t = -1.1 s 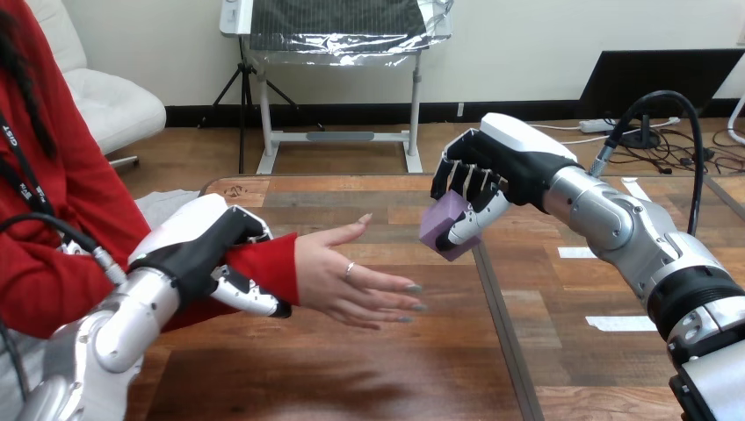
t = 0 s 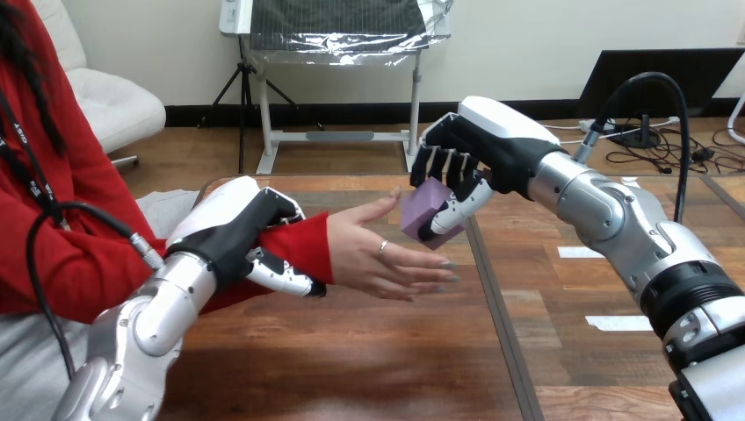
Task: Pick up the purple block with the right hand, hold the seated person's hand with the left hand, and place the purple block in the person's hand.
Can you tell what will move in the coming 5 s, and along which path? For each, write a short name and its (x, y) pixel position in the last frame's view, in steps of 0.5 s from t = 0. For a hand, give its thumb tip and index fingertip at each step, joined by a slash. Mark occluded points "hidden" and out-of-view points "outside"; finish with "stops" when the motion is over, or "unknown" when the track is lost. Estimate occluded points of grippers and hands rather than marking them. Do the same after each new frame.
purple block: (432, 213) (419, 213) (410, 213) (407, 214) (408, 212) (408, 211) (407, 210) (404, 208) (400, 206) (395, 236) (374, 284)
left robot hand: (324, 290)/(305, 219) (331, 284)/(311, 214) (336, 280)/(315, 209) (337, 277)/(317, 206) (340, 274)/(320, 204) (342, 274)/(322, 202) (348, 273)/(331, 197) (377, 251)/(367, 177) (392, 237)/(371, 170) (379, 255)/(355, 198) (370, 273)/(346, 217)
right robot hand: (420, 236)/(414, 184) (410, 236)/(399, 185) (401, 236)/(387, 187) (400, 235)/(384, 186) (400, 232)/(385, 183) (400, 230)/(386, 181) (399, 229)/(385, 181) (393, 226)/(383, 178) (378, 215)/(387, 171) (377, 198)/(387, 181) (384, 180)/(389, 178)
person's hand: (398, 192)/(453, 264) (405, 181)/(459, 264) (411, 175)/(462, 267) (412, 173)/(459, 271) (413, 169)/(459, 271) (414, 166)/(460, 273) (413, 166)/(459, 274) (406, 166)/(455, 268) (398, 171)/(441, 248) (389, 203)/(428, 289) (375, 245)/(419, 331)

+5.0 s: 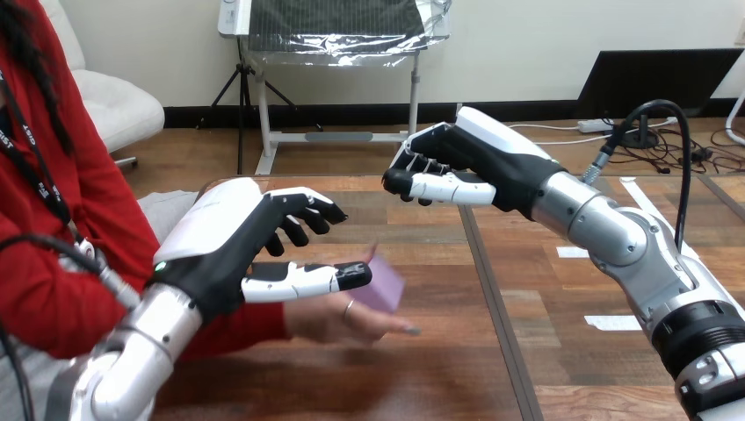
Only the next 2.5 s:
purple block: (374, 284) (333, 302) (300, 303) stops
left robot hand: (370, 273)/(346, 217) (365, 275)/(340, 217) (361, 304)/(343, 237) (304, 327)/(313, 262) (272, 331)/(286, 269) (249, 330)/(261, 270)
right robot hand: (384, 180)/(389, 178) (404, 178)/(401, 185) (444, 176)/(417, 183) (478, 217)/(429, 202) (500, 252)/(441, 225) (520, 283)/(454, 247)
person's hand: (375, 245)/(419, 331) (331, 266)/(374, 331) (294, 271)/(334, 322) (287, 271)/(336, 318) stops

